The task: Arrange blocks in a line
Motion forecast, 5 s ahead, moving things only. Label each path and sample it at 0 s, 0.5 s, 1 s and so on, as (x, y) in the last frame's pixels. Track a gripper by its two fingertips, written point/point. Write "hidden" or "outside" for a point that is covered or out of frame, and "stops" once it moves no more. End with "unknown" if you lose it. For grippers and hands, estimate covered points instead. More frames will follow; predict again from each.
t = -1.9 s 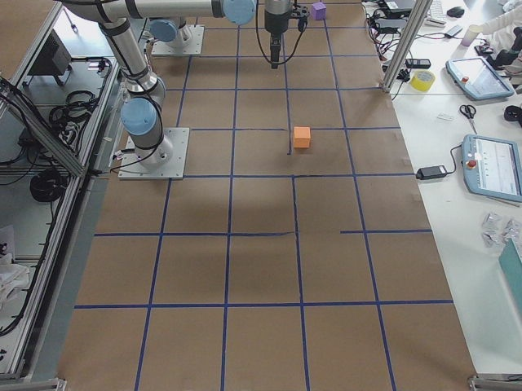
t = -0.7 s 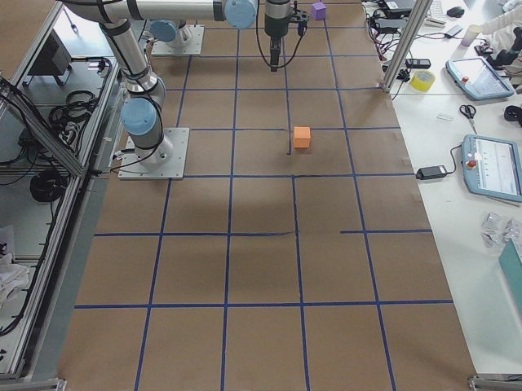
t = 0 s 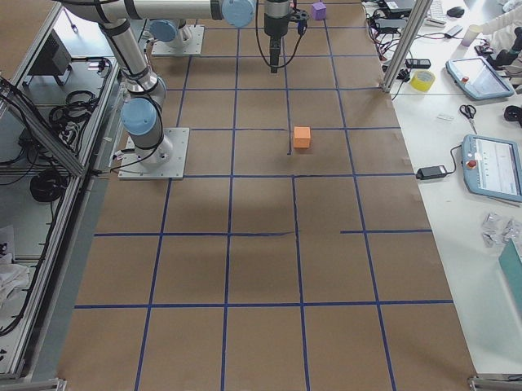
orange block: (302, 138) (302, 138) (302, 138) (302, 138) (303, 136) (307, 133) (311, 130) (314, 105) (315, 83) (308, 78) (303, 75)
robot's right gripper: (276, 57)/(274, 73) (288, 77)/(287, 93) (308, 100)/(308, 117) (310, 116)/(310, 132) (306, 125)/(307, 140) (299, 130)/(299, 145) (308, 128)/(308, 138) (317, 103)/(317, 112) (314, 80)/(313, 88) (306, 73)/(305, 81) (303, 67)/(302, 80)

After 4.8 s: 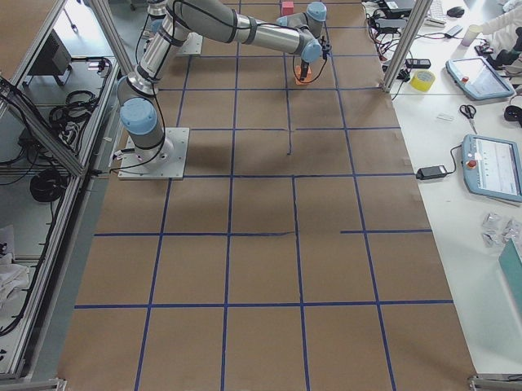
orange block: (303, 75) (303, 75) (303, 75) (303, 75) (303, 75) (303, 75) (303, 75) (303, 75) (306, 69) (316, 46) (321, 21)
robot's left gripper: outside outside outside (301, 11)/(302, 20) (314, 34)/(316, 44) (317, 54)/(319, 65) (308, 66)/(309, 78) (303, 69)/(305, 81) (306, 69)/(307, 76) (318, 44)/(320, 50) (320, 13)/(321, 19)
robot's right gripper: (302, 71)/(302, 80) (305, 59)/(304, 72) (306, 46)/(305, 61) (294, 47)/(296, 60) (285, 56)/(288, 70) stops

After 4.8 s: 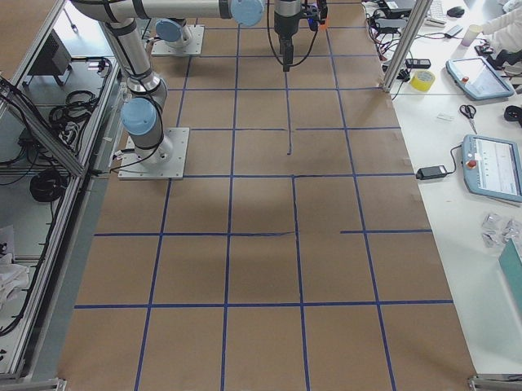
orange block: (321, 21) hidden hidden (304, 10) stops
robot's left gripper: (321, 20)/(322, 25) (317, 9)/(318, 15) (312, 7)/(313, 12) (306, 8)/(308, 14) stops

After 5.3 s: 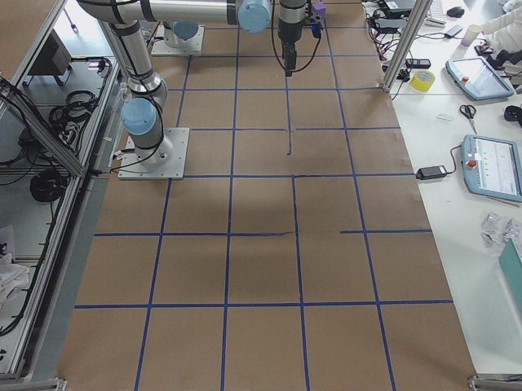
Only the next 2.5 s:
robot's left gripper: (307, 3)/(307, 11) outside outside outside outside outside
robot's right gripper: (286, 60)/(289, 76) (282, 64)/(284, 80) (277, 62)/(279, 79) (274, 55)/(277, 71) (273, 49)/(275, 64) (270, 42)/(272, 57)

